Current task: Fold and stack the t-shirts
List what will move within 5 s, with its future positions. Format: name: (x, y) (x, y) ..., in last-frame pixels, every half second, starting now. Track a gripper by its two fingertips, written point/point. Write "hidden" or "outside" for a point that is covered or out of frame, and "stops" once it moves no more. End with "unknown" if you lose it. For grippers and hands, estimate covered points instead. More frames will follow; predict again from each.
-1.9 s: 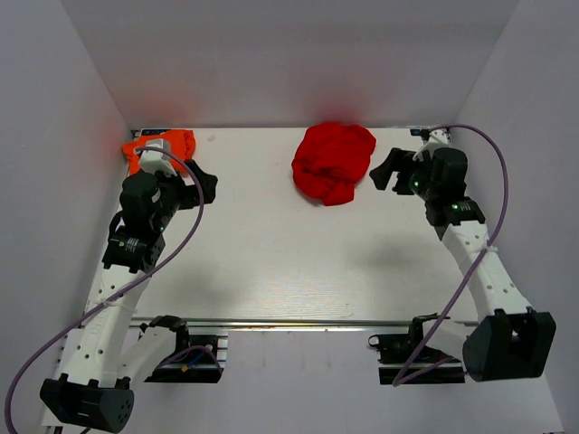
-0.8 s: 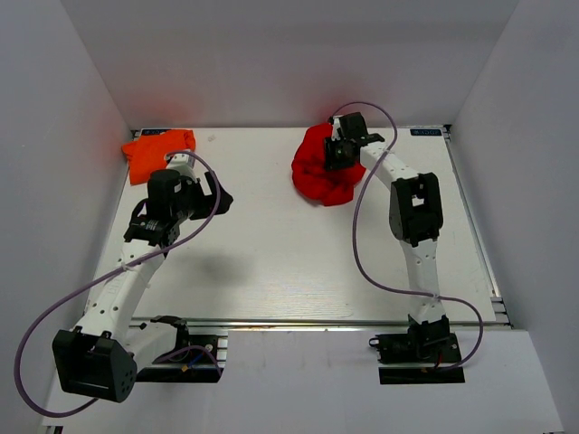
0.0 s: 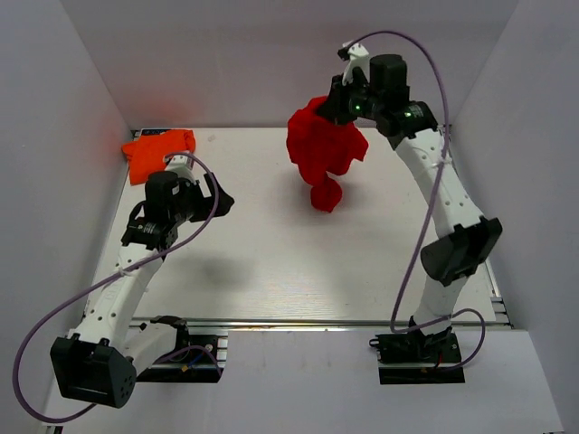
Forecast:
red t-shirt: (325, 146) (282, 161) (298, 217) (306, 231) (306, 231) (306, 231) (305, 233) (311, 214) (285, 197) (172, 222) (178, 252)
robot's left gripper: (206, 204)/(232, 199) (200, 206)/(227, 201) (198, 220)/(225, 212) (220, 259)/(245, 253) (241, 267)/(260, 266) (253, 264)/(253, 264) (245, 261)/(245, 261) (219, 193)/(219, 193) (154, 159)/(154, 159) (97, 136)/(97, 136) (220, 114)/(220, 114)
robot's right gripper: (318, 111)/(318, 111) (295, 93)/(295, 93) (322, 216)/(335, 212) (355, 218)/(382, 219) (358, 252)/(385, 252) (334, 251)/(355, 250) (333, 233)/(333, 233) (371, 148)/(371, 148) (468, 96)/(468, 96) outside (494, 101)/(494, 101)

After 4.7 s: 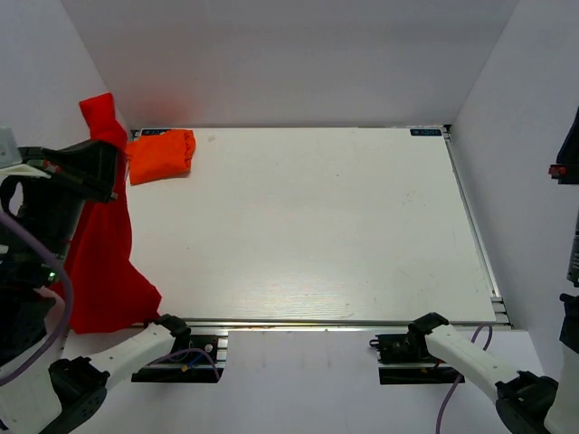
red t-shirt: (101, 244) (235, 257) (261, 253) (262, 253) (262, 253) (263, 247) (257, 209) (262, 184) (284, 210) (283, 185) (291, 178)
robot's left gripper: (118, 128)/(118, 128) (281, 131)/(281, 131) (279, 182)/(305, 189) (199, 243)/(229, 237) (188, 251)/(215, 243) (208, 246)/(208, 246) (190, 183)/(190, 183) (147, 134)/(147, 134) (130, 145)/(130, 145) (154, 124)/(154, 124) (146, 134)/(146, 134)
robot's right gripper: outside (453, 122)/(453, 122) (401, 151)/(405, 152) (327, 188)/(351, 177) (296, 190)/(313, 177) (295, 202)/(295, 202) (303, 148)/(303, 148) (367, 107)/(367, 107) (451, 117)/(451, 117) (424, 94)/(424, 94) (435, 119)/(435, 119)

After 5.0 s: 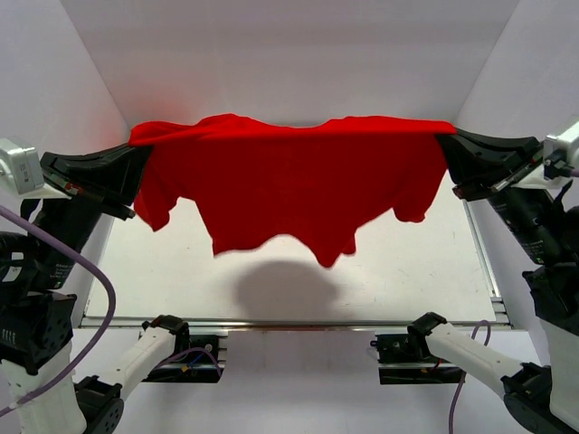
red t-shirt: (291, 176) (294, 230) (295, 237) (298, 225) (298, 222) (298, 222) (298, 223) (299, 225) (295, 214) (295, 224) (300, 242)
robot's left gripper: (146, 134)/(146, 134) (195, 142)/(195, 142) (227, 172)/(227, 172) (235, 162)/(238, 161) (213, 188)/(240, 184) (233, 258)/(252, 256) (250, 282)/(257, 282) (260, 282)/(260, 282) (233, 262)/(233, 262) (221, 279)/(221, 279) (218, 291)/(248, 285)
robot's right gripper: (437, 119)/(437, 119) (394, 127)/(394, 127) (358, 154)/(358, 154) (349, 141)/(352, 140) (352, 159)/(378, 156) (370, 243)/(394, 246) (363, 269)/(375, 271) (369, 269)/(369, 269) (400, 250)/(400, 250) (412, 267)/(412, 267) (390, 276)/(416, 285)

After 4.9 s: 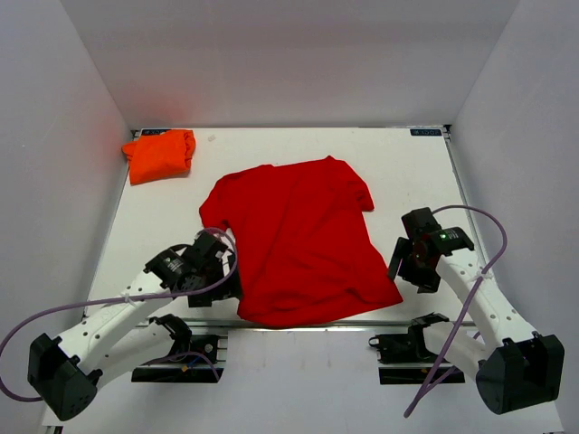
red t-shirt: (300, 242) (300, 242) (300, 242) (301, 242) (307, 239) (315, 225) (318, 217) stops
robot's left gripper: (212, 303)/(242, 296) (238, 252)/(268, 250) (230, 249)/(258, 245) (219, 258)/(247, 253) (235, 248)/(249, 245) (257, 215)/(262, 214) (263, 211)/(268, 210) stops
robot's right gripper: (393, 281)/(418, 290) (369, 265)/(386, 268) (350, 288)/(365, 287) (357, 287)/(357, 287) (377, 288)/(377, 288) (385, 263)/(385, 263) (328, 234)/(342, 226) (282, 267)/(289, 254) (273, 271)/(277, 261) (281, 281)/(283, 277) (277, 271)/(277, 271)

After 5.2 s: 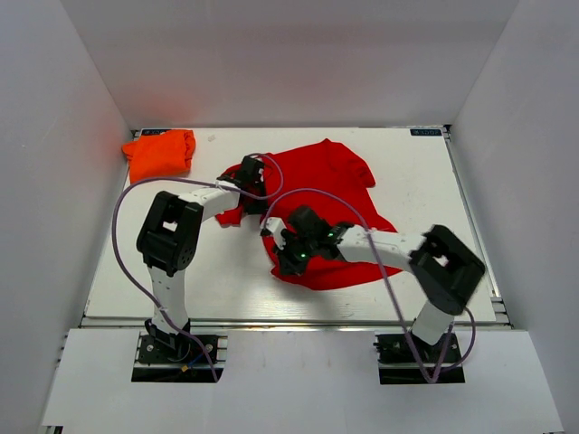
robot's left gripper: (264, 212)/(264, 212) (265, 215)/(265, 215) (261, 214)/(261, 214) (260, 214)/(260, 214) (260, 214)/(260, 214) (260, 214)/(260, 214) (259, 214)/(259, 214) (254, 216)/(254, 216) (248, 215)/(248, 215) stops
robot's right gripper: (279, 273)/(279, 273) (309, 274)/(309, 274) (325, 298)/(333, 290) (292, 276)/(298, 272) (269, 263)/(281, 259) (279, 259)/(279, 259) (290, 271)/(290, 271) (296, 315)/(302, 311) (281, 282)/(293, 271) (262, 288)/(269, 274) (265, 283)/(270, 272)

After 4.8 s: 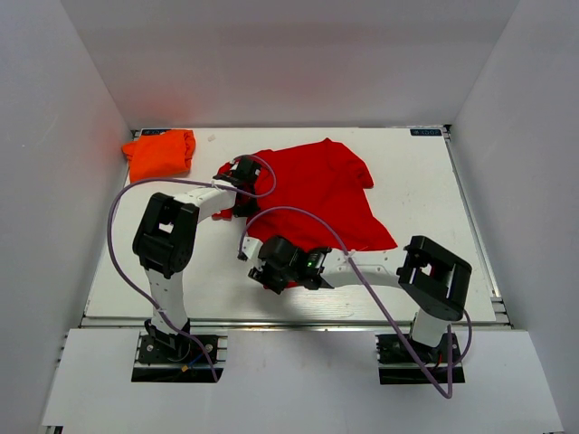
red t-shirt: (310, 215) (310, 215) (309, 216) (306, 218) (301, 217) (300, 218) (297, 221) (293, 224) stops
robot's left gripper: (248, 215)/(248, 215) (247, 215)/(247, 215) (246, 217)/(246, 217) (239, 216)/(239, 216) (234, 222)/(234, 222) (233, 222)/(233, 222) (232, 224)/(232, 224) (229, 224)/(229, 224) (224, 229)/(224, 229) (223, 228)/(251, 222) (255, 281)/(280, 280)
robot's right gripper: (265, 283)/(270, 271) (270, 279)/(270, 279) (287, 295)/(287, 295) (279, 331)/(284, 315) (246, 278)/(258, 265) (256, 279)/(258, 278) (277, 308)/(277, 308) (273, 372)/(279, 348) (270, 287)/(292, 271) (317, 242)/(344, 242) (334, 249)/(359, 254)

